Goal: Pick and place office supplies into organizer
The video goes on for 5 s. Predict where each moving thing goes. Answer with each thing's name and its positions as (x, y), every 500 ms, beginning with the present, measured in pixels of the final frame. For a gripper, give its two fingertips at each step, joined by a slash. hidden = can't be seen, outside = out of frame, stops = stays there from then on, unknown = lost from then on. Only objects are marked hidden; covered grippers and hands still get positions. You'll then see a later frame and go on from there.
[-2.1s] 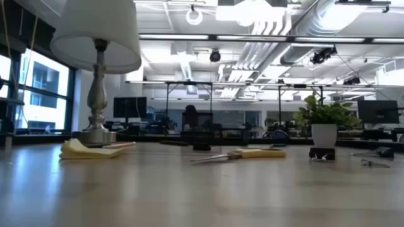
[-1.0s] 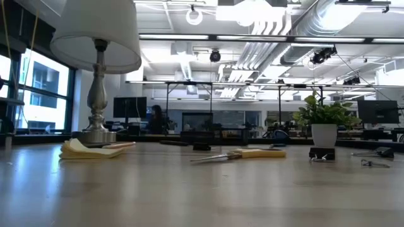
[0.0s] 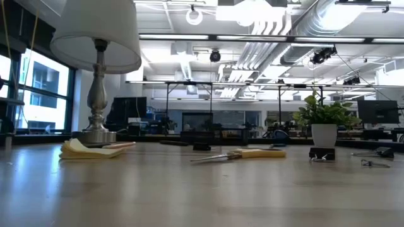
black binder clip: (322, 154) (322, 154) (322, 154) (322, 154) (322, 154) (322, 154) (323, 154) (323, 154) (322, 155) (312, 155) (303, 155)
robot's left gripper: outside outside outside (120, 25)/(120, 25) (128, 43)/(128, 43) (136, 50)/(136, 50) (137, 51)/(137, 51) (136, 55)/(136, 55) stops
robot's right gripper: outside outside outside (289, 9)/(289, 9) (266, 72)/(266, 72) (299, 101)/(296, 104) (318, 133)/(300, 128) (338, 151)/(310, 145) (336, 158)/(311, 152) (321, 153)/(305, 149) (300, 126)/(278, 120)

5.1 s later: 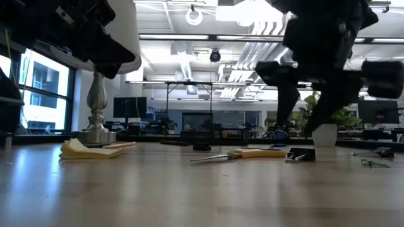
black binder clip: (301, 155) (301, 155) (302, 155) (244, 104) (194, 70) (190, 98) (195, 117) hidden hidden hidden hidden
robot's right gripper: (308, 136)/(281, 129) (317, 161)/(290, 153) (318, 159)/(298, 154) (233, 80)/(228, 74) (190, 73)/(192, 71) (189, 113)/(191, 110) (194, 119)/(197, 116) (194, 120)/(198, 115) (194, 119)/(188, 118) (199, 134)/(189, 129) (204, 151)/(193, 147)

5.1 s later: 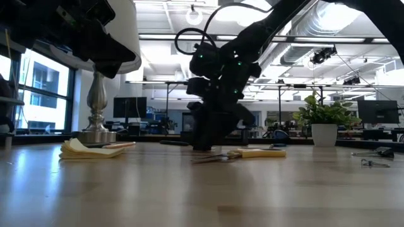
black binder clip: (203, 147) (209, 147) (226, 147) (242, 146) (246, 146) stops
robot's left gripper: (135, 58)/(135, 58) (135, 58)/(135, 58) (134, 58)/(134, 58) (135, 58)/(135, 58) (135, 58)/(135, 58) (134, 58)/(134, 58) (134, 58)/(134, 58) (135, 57)/(135, 57) (129, 42)/(129, 42) (129, 38)/(129, 38) (127, 41)/(127, 41)
robot's right gripper: (205, 151)/(195, 147) (210, 153)/(202, 150) (229, 151)/(226, 152) (233, 151)/(230, 151) (232, 118)/(231, 119) (246, 134)/(244, 134) (245, 143)/(244, 142) (237, 136)/(239, 135) (232, 136)/(247, 137) (234, 145)/(251, 146) (240, 149)/(255, 148)

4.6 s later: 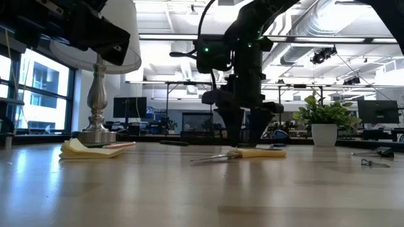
black binder clip: (246, 146) (246, 146) (241, 146) (219, 147) (210, 147) (210, 147) (210, 147) (211, 147) (188, 114) (192, 106) (194, 106)
robot's left gripper: (129, 37)/(129, 37) (126, 43)/(126, 43) (124, 49)/(124, 49) (124, 49)/(124, 49) (124, 50)/(124, 50) (123, 52)/(123, 52) stops
robot's right gripper: (235, 147)/(252, 148) (240, 149)/(254, 148) (240, 148)/(249, 147) (209, 142)/(212, 143) (216, 143)/(212, 142) (213, 143)/(205, 138) (212, 144)/(204, 141) (213, 153)/(207, 151) (185, 116)/(182, 111) (190, 108)/(190, 104) (191, 108)/(192, 103)

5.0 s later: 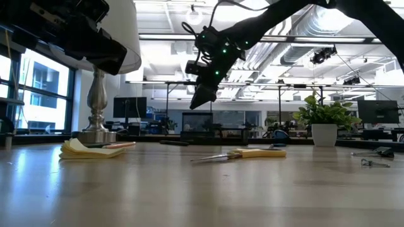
black binder clip: (379, 153) (379, 153) (379, 153) (379, 153) (379, 153) (379, 153) (378, 152) (377, 152) (376, 153) (361, 148) (295, 117)
robot's left gripper: (123, 53)/(123, 53) (122, 56)/(122, 56) (121, 59)/(120, 59) (120, 62)/(120, 62) (126, 60)/(126, 60) (125, 61)/(125, 61) stops
robot's right gripper: (191, 108)/(192, 103) (205, 107)/(206, 104) (268, 115)/(266, 117) (283, 109)/(283, 110) (357, 124)/(354, 124) (393, 143)/(382, 137) (386, 152)/(372, 144) (383, 158)/(369, 149) (393, 161)/(380, 154) (382, 162)/(375, 159) (314, 126)/(312, 127)

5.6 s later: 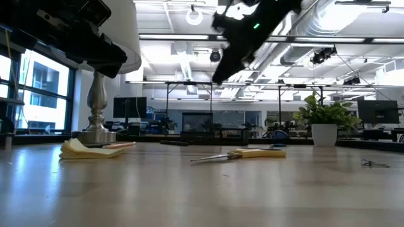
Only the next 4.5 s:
black binder clip: (216, 81) (192, 92) (182, 98) (186, 100) (193, 105) (198, 109) (200, 112) hidden hidden hidden
robot's left gripper: (125, 60)/(125, 60) (125, 61)/(125, 61) (126, 61)/(126, 61) (139, 65)/(139, 65) (139, 68)/(139, 68) (147, 53)/(147, 53) (145, 58)/(145, 58) (145, 59)/(145, 59) (138, 80)/(138, 80) (142, 71)/(142, 71)
robot's right gripper: (211, 84)/(214, 84) (183, 100)/(187, 98) (181, 99)/(185, 98) (182, 103)/(186, 102) (189, 109)/(192, 107) (199, 111)/(201, 109) (199, 116)/(202, 114) (199, 117)/(203, 115) (191, 115)/(194, 115) (184, 112)/(186, 113)

